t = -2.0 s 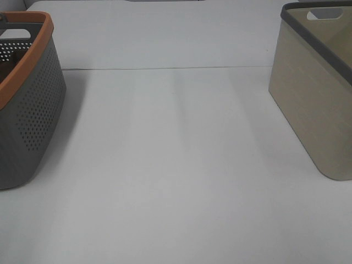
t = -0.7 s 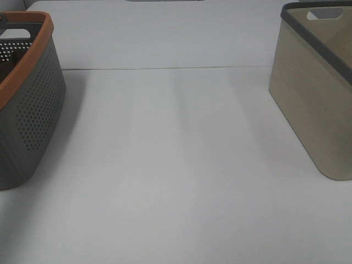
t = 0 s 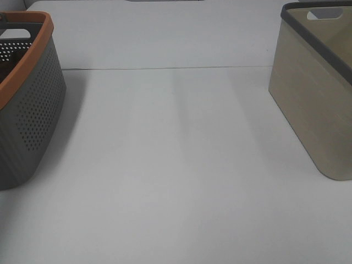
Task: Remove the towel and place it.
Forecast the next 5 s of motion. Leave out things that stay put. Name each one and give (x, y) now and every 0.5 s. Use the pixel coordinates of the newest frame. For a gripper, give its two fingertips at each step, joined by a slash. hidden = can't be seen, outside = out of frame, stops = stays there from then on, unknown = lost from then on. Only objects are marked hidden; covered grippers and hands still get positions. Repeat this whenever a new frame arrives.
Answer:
brown towel: hidden hidden hidden hidden hidden hidden hidden (4, 62) (23, 39) (68, 26) (129, 34)

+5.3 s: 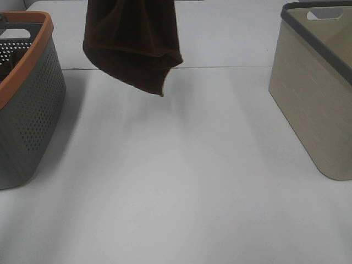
brown towel: (134, 37) (175, 37) (183, 46) (164, 45) (183, 46) (186, 45) (193, 46) (180, 47) (186, 46) stops
right gripper: outside outside outside (190, 33)/(230, 14) (148, 55)/(189, 33) (145, 50)/(188, 35) (147, 47)/(191, 38) (149, 45)/(190, 42) (142, 53)/(184, 50) (140, 57)/(181, 55) (148, 55)/(181, 56)

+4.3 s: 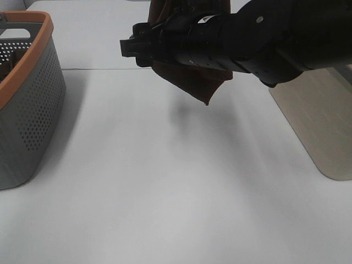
brown towel: (190, 45) (188, 45) (186, 45) (166, 47) (159, 61) (181, 60) (183, 51) (181, 42) (184, 37) (184, 57) (188, 73)
left gripper: outside outside outside outside outside outside outside outside outside (118, 35)/(121, 35) (119, 67)/(123, 67)
right gripper: (137, 58)/(180, 55) (145, 55)/(181, 56) (153, 53)/(181, 56) (155, 63)/(168, 66) (198, 82)/(202, 85) (252, 58)/(256, 62) outside outside outside (250, 36)/(253, 37) (253, 56)/(256, 57)

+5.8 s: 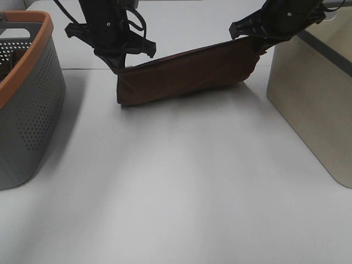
brown towel: (188, 73) (182, 85) (176, 97) (172, 109) (172, 121) (172, 132) (172, 141) stops
left gripper: (117, 74)/(121, 74) (109, 92)/(113, 91) (101, 109)/(105, 108) (93, 123)/(100, 123) (85, 123)/(106, 127) (77, 124)/(112, 132) (70, 115)/(117, 126) outside outside outside outside
right gripper: (255, 51)/(258, 52) (247, 76)/(251, 76) (240, 100)/(244, 100) (234, 121)/(240, 121) (233, 132)/(250, 129) (231, 143)/(260, 137) (230, 144)/(268, 137) outside outside outside outside

